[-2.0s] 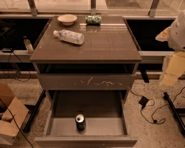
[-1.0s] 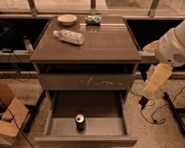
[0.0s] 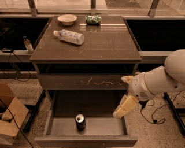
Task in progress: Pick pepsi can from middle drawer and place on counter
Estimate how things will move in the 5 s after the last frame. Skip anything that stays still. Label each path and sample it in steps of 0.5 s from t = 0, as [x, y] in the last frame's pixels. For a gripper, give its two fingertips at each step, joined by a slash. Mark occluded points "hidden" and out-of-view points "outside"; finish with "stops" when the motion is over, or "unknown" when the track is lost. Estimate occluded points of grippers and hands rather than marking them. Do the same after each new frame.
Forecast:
robot gripper: [122, 78]/[115, 116] [119, 83]/[111, 120] [116, 88]/[107, 123] [110, 96]/[100, 128] [107, 101]/[97, 131] [102, 102]/[92, 131] [97, 104]/[88, 132] [93, 106]/[82, 132] [89, 106]/[79, 131] [86, 107]/[76, 130] [81, 110]/[74, 127]

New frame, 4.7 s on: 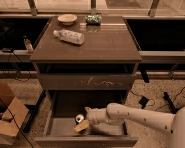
dark blue pepsi can: [81, 122] [80, 122] [81, 121] [84, 118] [90, 111] [98, 102] [106, 87] [110, 75] [111, 70] [107, 56] [104, 38]
robot gripper: [85, 108]/[75, 130] [79, 112]/[73, 126] [79, 112]/[74, 123] [81, 110]/[78, 119] [87, 102]/[84, 112] [94, 92]/[92, 103] [102, 77]/[100, 90] [105, 64]/[104, 79] [104, 59]/[103, 74] [100, 46]/[99, 61] [98, 28]/[97, 43]

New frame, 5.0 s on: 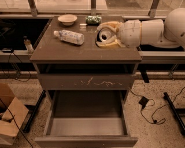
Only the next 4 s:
dark blue pepsi can: [104, 38] [103, 29] [103, 26] [104, 27] [102, 30] [101, 38] [100, 40] [100, 41] [101, 42]
robot gripper: [98, 28]/[97, 43] [97, 19]/[96, 34] [97, 17]/[96, 31] [98, 18]/[96, 31] [96, 21]/[95, 34] [95, 29]/[95, 41] [95, 31]/[94, 44] [94, 31]/[94, 47] [95, 30]/[96, 55]

